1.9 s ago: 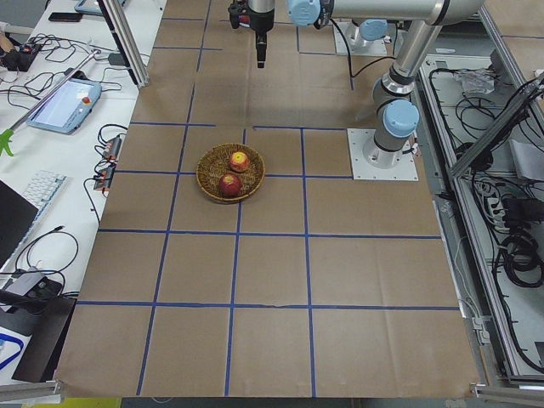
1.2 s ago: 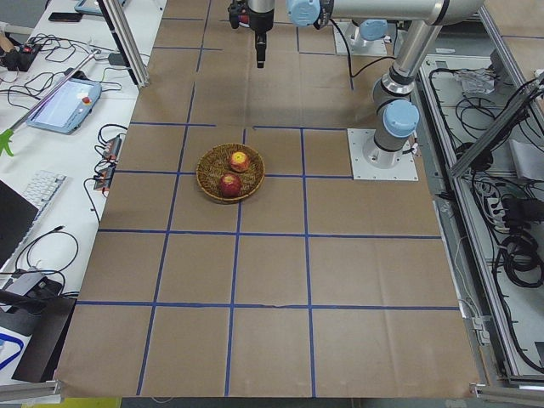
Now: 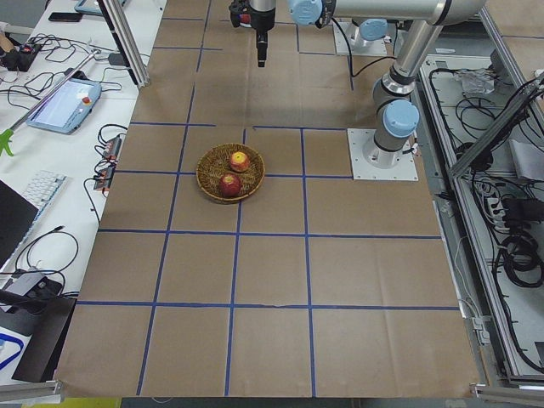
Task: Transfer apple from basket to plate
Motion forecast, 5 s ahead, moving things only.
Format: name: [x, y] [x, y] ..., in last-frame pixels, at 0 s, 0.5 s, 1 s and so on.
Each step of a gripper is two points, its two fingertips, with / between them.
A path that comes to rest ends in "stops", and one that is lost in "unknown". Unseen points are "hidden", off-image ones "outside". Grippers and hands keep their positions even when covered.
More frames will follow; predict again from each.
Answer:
yellow-red apple: [240, 161] [240, 161] [240, 161] [240, 161] [240, 161] [240, 161] [240, 161] [240, 161] [240, 161] [238, 156] [237, 150]
robot's left gripper: [261, 67]/[261, 50] [263, 67]/[263, 50] [262, 70]/[262, 53] [254, 87]/[258, 71] [240, 124]/[246, 107] [234, 144]/[242, 127] [229, 161]/[237, 144] [233, 169]/[240, 151] [233, 171]/[241, 154] [234, 171]/[240, 157] [232, 163]/[236, 152]

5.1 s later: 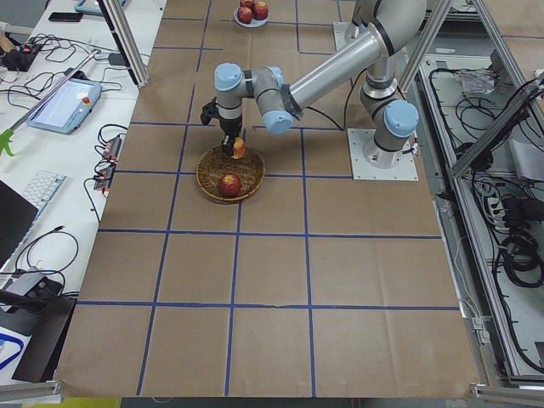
yellow-red apple: [236, 148] [240, 120] [244, 91] [246, 78] stops
robot's left gripper: [231, 156]/[236, 146] [235, 120]/[238, 110] [240, 93]/[242, 84] [246, 82]/[247, 74] [245, 84]/[247, 76] [244, 86]/[246, 78] [242, 82]/[245, 70] [235, 69]/[240, 55] [248, 63]/[253, 48] [264, 71]/[266, 55] [267, 78]/[270, 62]
robot's right gripper: outside outside outside outside outside outside outside outside [252, 3]/outside [245, 33]/[246, 21] [241, 68]/[242, 55]

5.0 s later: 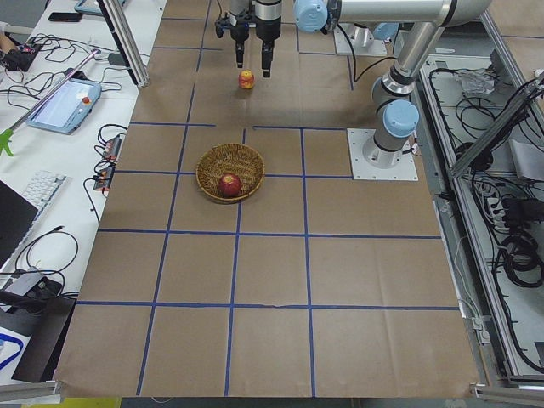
yellow-red apple: [246, 80] [246, 80] [246, 80] [245, 69] [243, 47] [241, 25] hidden hidden hidden hidden hidden
robot's left gripper: [267, 78]/[270, 62] [265, 80]/[268, 64] [265, 80]/[267, 65] [265, 80]/[267, 64] [263, 78]/[265, 63] [261, 75]/[264, 60] [260, 74]/[263, 58] [260, 71]/[263, 56] stops
robot's right gripper: [241, 68]/[242, 55] [242, 86]/[242, 73] [245, 89]/[245, 76] [247, 88]/[247, 78] [244, 74]/[245, 66] [240, 32]/[240, 25] [249, 3]/outside outside [250, 2]/outside [250, 5]/outside [251, 1]/outside

